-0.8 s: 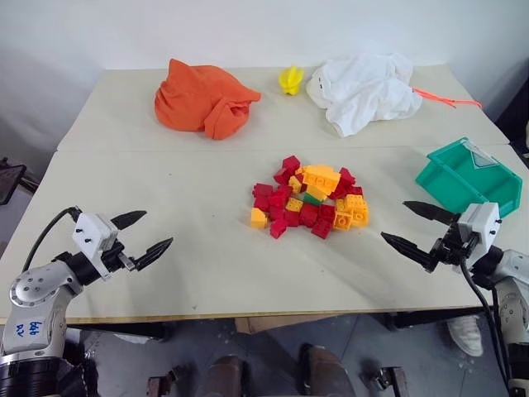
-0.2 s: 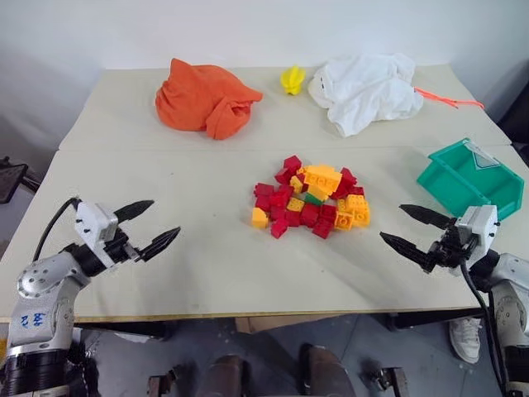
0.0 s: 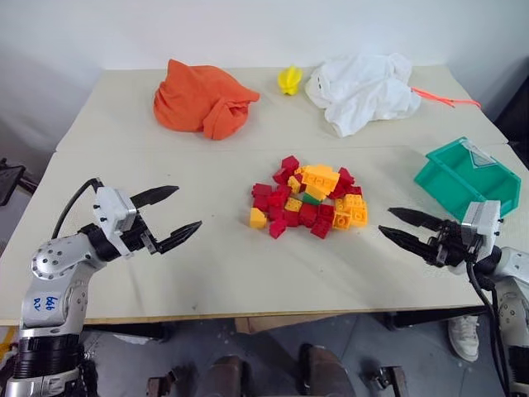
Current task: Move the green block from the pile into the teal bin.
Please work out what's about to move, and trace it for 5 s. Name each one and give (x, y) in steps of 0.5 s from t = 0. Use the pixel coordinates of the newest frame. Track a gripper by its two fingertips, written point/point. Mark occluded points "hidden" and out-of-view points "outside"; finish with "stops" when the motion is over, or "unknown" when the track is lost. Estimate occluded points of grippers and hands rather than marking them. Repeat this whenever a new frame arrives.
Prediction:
green block: (312, 198) (309, 197) (305, 195) (307, 194) (310, 194) (310, 194) (312, 194) (312, 193) (323, 167) (453, 141) (480, 163)
long yellow block: (322, 177) (318, 176) (330, 159) (341, 151) (345, 151) (345, 151) (348, 151) (348, 150) hidden (350, 151) (350, 151)
square yellow block: (317, 190) (314, 189) (324, 182) (331, 187) (333, 194) (333, 194) (335, 194) (335, 196) (331, 197) stops
long red block: (338, 188) (335, 187) (325, 184) (325, 181) (329, 181) (329, 181) hidden hidden (340, 181) stops
square red block: (345, 177) (342, 176) hidden (341, 175) (341, 175) (341, 175) hidden hidden (359, 176) stops
left gripper: (179, 187)/(203, 222) (198, 205)/(215, 241) (201, 203)/(219, 238) (202, 203)/(220, 237) (195, 202)/(213, 236) (195, 198)/(214, 232) (202, 197)/(221, 230) (205, 200)/(224, 233) (219, 200)/(237, 235) (250, 183)/(268, 221) (254, 178)/(272, 215)
right gripper: (387, 209)/(378, 226) (308, 211)/(308, 213) (323, 178)/(323, 181) (331, 176)/(331, 179) (390, 195)/(380, 210) (394, 178)/(375, 205) (335, 173)/(320, 197) (315, 180)/(304, 199) (329, 158)/(321, 174) (448, 144)/(444, 151) (481, 151)/(478, 156)

